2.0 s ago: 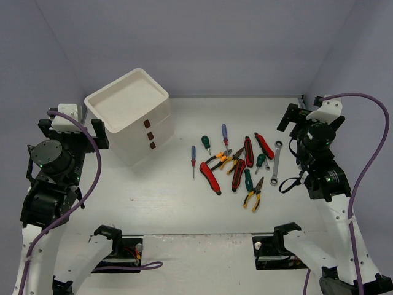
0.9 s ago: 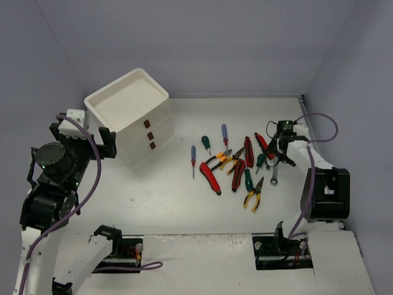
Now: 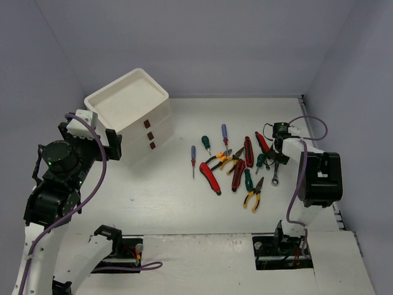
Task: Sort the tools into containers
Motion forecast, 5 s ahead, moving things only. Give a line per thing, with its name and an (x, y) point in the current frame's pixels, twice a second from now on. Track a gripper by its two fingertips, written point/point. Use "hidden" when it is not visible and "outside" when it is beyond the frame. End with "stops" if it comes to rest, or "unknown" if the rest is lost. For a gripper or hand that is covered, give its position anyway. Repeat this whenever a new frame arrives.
large silver wrench: (277, 163) (276, 162) (276, 162) (274, 164) (273, 172) (269, 168) (274, 171) (275, 167) (275, 164) stops
robot's left gripper: (93, 130)/(122, 134) (100, 129)/(127, 134) (106, 129)/(132, 135) (115, 130)/(140, 136) (127, 131)/(150, 136) (131, 129)/(153, 133) (131, 131)/(153, 136) (127, 133)/(150, 138) (127, 133)/(150, 139) (128, 133)/(151, 139) (136, 132)/(158, 138)
robot's right gripper: (274, 159)/(282, 163) (272, 155)/(278, 158) (273, 156)/(278, 158) (274, 158)/(278, 160) (274, 163)/(278, 165) (269, 158)/(273, 159) (275, 162)/(279, 163) (273, 158)/(283, 161) (271, 160)/(280, 163) (273, 161)/(276, 162) (275, 165)/(279, 166)

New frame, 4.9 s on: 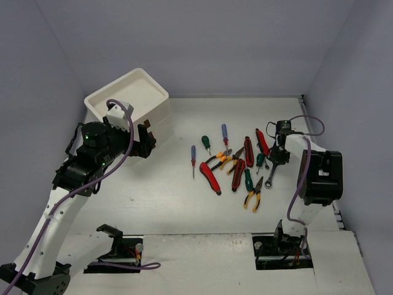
large silver wrench: (274, 166) (266, 156) (233, 151) (216, 155) (211, 153) (209, 150) (207, 147) (187, 133) (158, 108) (140, 100) (128, 102)
robot's left gripper: (133, 133)/(155, 139) (140, 131)/(162, 137) (159, 126)/(179, 128) (185, 127)/(204, 128) (189, 131)/(206, 129) (194, 133)/(210, 131) (205, 132)/(207, 131) (193, 131)/(195, 131) (149, 85)/(152, 86) (149, 85)/(151, 87) (138, 90)/(139, 92)
robot's right gripper: (275, 163)/(278, 164) (267, 152)/(271, 153) (231, 145)/(235, 144) (210, 150)/(214, 148) (207, 148)/(211, 146) (205, 146)/(209, 144) (202, 143)/(206, 142) (198, 140)/(217, 134) (210, 147)/(231, 141) (214, 152)/(234, 145) (218, 153)/(237, 147)

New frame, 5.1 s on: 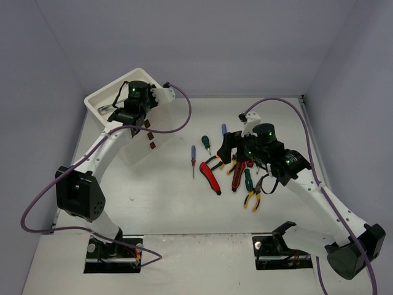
small silver wrench: hidden hidden hidden (263, 157) (263, 157) (263, 157) (262, 156) (260, 156) (260, 162) (248, 153) (213, 147)
stubby green screwdriver: (260, 162) (260, 162) (260, 162) (260, 162) (259, 162) (258, 161) (255, 159) (254, 158) (253, 158) (253, 158) hidden
robot's left gripper: (139, 92)/(140, 95) (133, 86)/(142, 99) (126, 85)/(140, 99) (113, 84)/(137, 89) (122, 116)/(144, 118) (128, 119)/(149, 123) (131, 121)/(152, 125) (133, 122)/(153, 126) (142, 125)/(162, 128) (161, 125)/(179, 126) (192, 131)/(208, 132)
robot's right gripper: (218, 153)/(238, 147) (218, 154)/(238, 148) (219, 153)/(239, 148) (251, 149)/(271, 152) (268, 160)/(280, 164) (262, 161)/(274, 163) (259, 156)/(266, 156) (257, 155)/(259, 155) (259, 162)/(261, 163) (248, 151)/(251, 151) (211, 145)/(213, 144)

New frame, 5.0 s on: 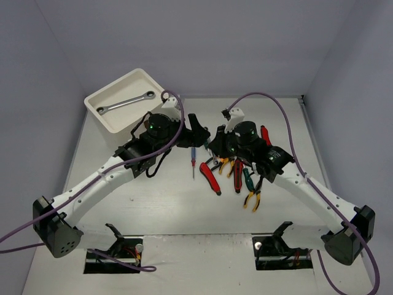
small silver wrench: (211, 146) (199, 140) (187, 128) hidden hidden hidden hidden hidden hidden hidden (127, 94)
robot's left gripper: (193, 132)/(209, 132) (203, 133)/(206, 133) (194, 125)/(197, 126) (136, 77)/(139, 78) (131, 82)/(140, 91) (121, 84)/(139, 89) (126, 101)/(142, 104) (137, 98)/(145, 98) (135, 102)/(143, 101) (124, 102)/(132, 102) (108, 92)/(116, 92)
robot's right gripper: (209, 145)/(212, 144) (203, 145)/(205, 144) (195, 144)/(214, 138) (203, 149)/(223, 143) (207, 157)/(227, 150) (208, 158)/(228, 151) (204, 161)/(223, 152) (203, 161)/(222, 152) stops

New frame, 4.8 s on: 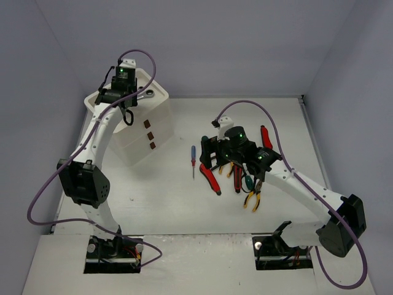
robot's left gripper: (121, 100)/(128, 100) (104, 91)/(112, 91) (90, 101)/(109, 98) (93, 118)/(110, 112) (97, 119)/(102, 116) stops
robot's right gripper: (201, 159)/(220, 151) (200, 159)/(219, 151) (183, 161)/(200, 151) (167, 157)/(180, 148) (157, 151)/(169, 143) (150, 155)/(161, 147) (148, 154)/(158, 147) (149, 151)/(157, 146) (152, 149)/(154, 147) (158, 156)/(160, 154) (168, 166)/(169, 165)

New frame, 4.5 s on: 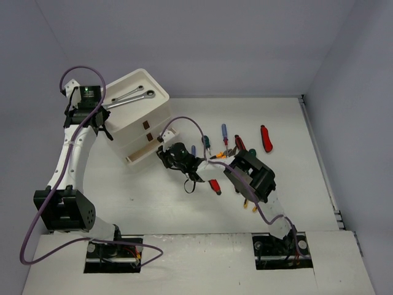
white drawer with brown handle: (152, 150) (154, 152) (156, 155) (158, 157) stops
yellow long-nose pliers: (254, 195) (254, 195) (254, 195) (254, 195) (254, 195) (254, 195) (252, 194) (242, 192) (232, 191) stops
red and black utility knife: (238, 176) (238, 176) (238, 176) (238, 176) (238, 176) (238, 176) (238, 176) (233, 174) (229, 173) stops
long green screwdriver: hidden hidden hidden (247, 176) (247, 176) (247, 176) (246, 175) (237, 174) (232, 173) stops
robot's left gripper: (98, 119)/(101, 116) (98, 119)/(101, 116) (96, 120)/(106, 112) (86, 112)/(108, 103) (107, 112)/(131, 109) (125, 115)/(149, 116) (132, 117)/(155, 120) (136, 118)/(159, 122) (139, 119)/(162, 123) (142, 120)/(165, 124) (145, 124)/(167, 128)
robot's right gripper: (159, 156)/(160, 155) (168, 167)/(170, 165) (167, 170)/(179, 162) (209, 152)/(226, 151) (247, 177)/(263, 185) (249, 188)/(263, 197) (245, 192)/(259, 198) (232, 192)/(244, 195) (227, 182)/(237, 185) (230, 187)/(234, 188) (232, 194)/(238, 195)

